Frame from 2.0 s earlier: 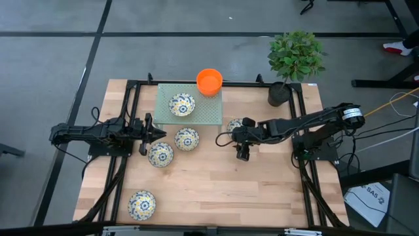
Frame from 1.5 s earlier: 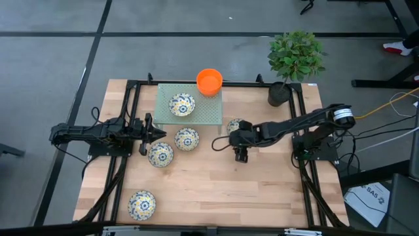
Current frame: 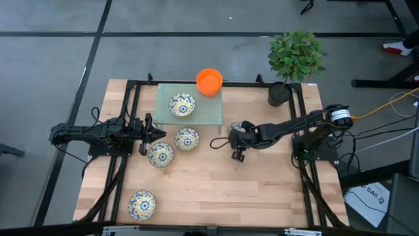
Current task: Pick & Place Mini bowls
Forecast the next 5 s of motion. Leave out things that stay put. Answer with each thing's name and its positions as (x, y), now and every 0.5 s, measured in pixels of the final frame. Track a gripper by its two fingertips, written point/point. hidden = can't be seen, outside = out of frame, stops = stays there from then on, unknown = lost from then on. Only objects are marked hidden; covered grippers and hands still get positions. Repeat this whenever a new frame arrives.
patterned mini bowl with yellow outside: (238, 132) (236, 146) (227, 156) (210, 157) (197, 147) (187, 122) (184, 110) (183, 102) stops
robot's right gripper: (234, 144)/(234, 144) (235, 154)/(235, 154) (225, 167)/(225, 166) (215, 168)/(215, 167) (204, 158)/(203, 157) (192, 135)/(192, 134) (189, 118)/(189, 117) (189, 112)/(189, 111) stops

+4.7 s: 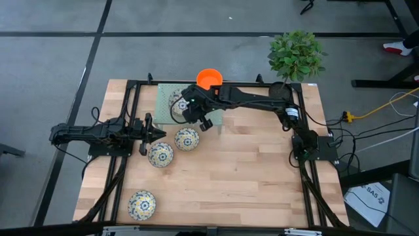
patterned mini bowl with yellow outside: (187, 139) (187, 139) (187, 139) (187, 139) (187, 139) (187, 139) (187, 139) (187, 139) (187, 139) (188, 139) (188, 150)
robot's right gripper: (188, 113)/(188, 112) (187, 113)/(186, 111) (187, 111)/(186, 108) (187, 112)/(185, 106) (188, 121)/(184, 113) (195, 150)/(192, 142) (194, 172)/(191, 165) (190, 155)/(189, 148) (191, 148)/(190, 141) (192, 150)/(191, 146) (189, 158)/(189, 158)

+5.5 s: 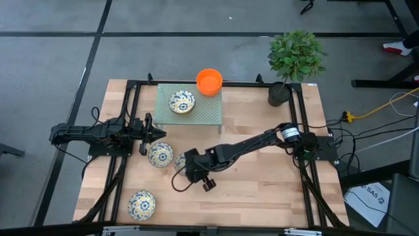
patterned mini bowl with yellow outside: (187, 164) (187, 163) (190, 154) (184, 131) (182, 107) (182, 91) (180, 96) (181, 98) stops
robot's right gripper: (192, 175)/(191, 174) (194, 174)/(194, 174) (198, 167)/(197, 166) (192, 146)/(191, 145) (182, 115)/(182, 114) (185, 102)/(184, 101) (184, 110)/(183, 109) (184, 110)/(184, 109) (185, 108)/(184, 106) (185, 109)/(184, 106) (185, 109)/(183, 102)

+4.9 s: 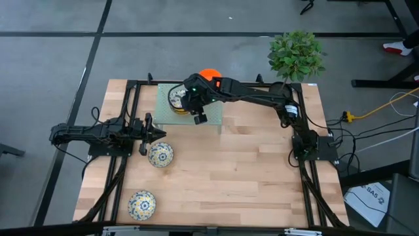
robot's right gripper: (186, 108)/(184, 102) (185, 113)/(183, 105) (199, 133)/(197, 126) (212, 146)/(211, 139) (222, 152)/(221, 144) (233, 152)/(232, 145) (252, 147)/(250, 140) (260, 142)/(259, 135) (262, 139)/(262, 132) stops

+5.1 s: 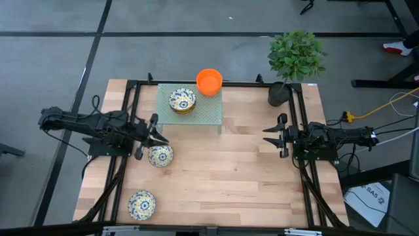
patterned mini bowl with yellow outside: (160, 155) (160, 155) (160, 155) (160, 155) (161, 155) (162, 154) (164, 155) (167, 155) (171, 153) (179, 147) (182, 128)
robot's left gripper: (169, 142)/(169, 144) (170, 159)/(169, 160) (164, 166)/(164, 166) (163, 168)/(163, 171) (164, 164)/(164, 172) (162, 163)/(162, 171) (163, 165)/(163, 166) (163, 167)/(163, 167) (171, 167)/(171, 167) (176, 159)/(175, 159) (178, 145)/(178, 145)

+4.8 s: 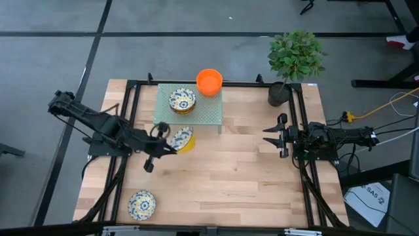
patterned mini bowl with yellow outside: (183, 140) (181, 109) (179, 91) (180, 84) (181, 95) (181, 97) stops
robot's left gripper: (177, 151)/(177, 152) (178, 124)/(178, 124) (178, 103)/(178, 103) (178, 96)/(178, 96) (178, 105)/(178, 105) (179, 107)/(179, 109) (180, 106)/(180, 110) (178, 108)/(178, 115) (174, 138)/(174, 144) (162, 168)/(163, 175) (150, 201)/(152, 208)

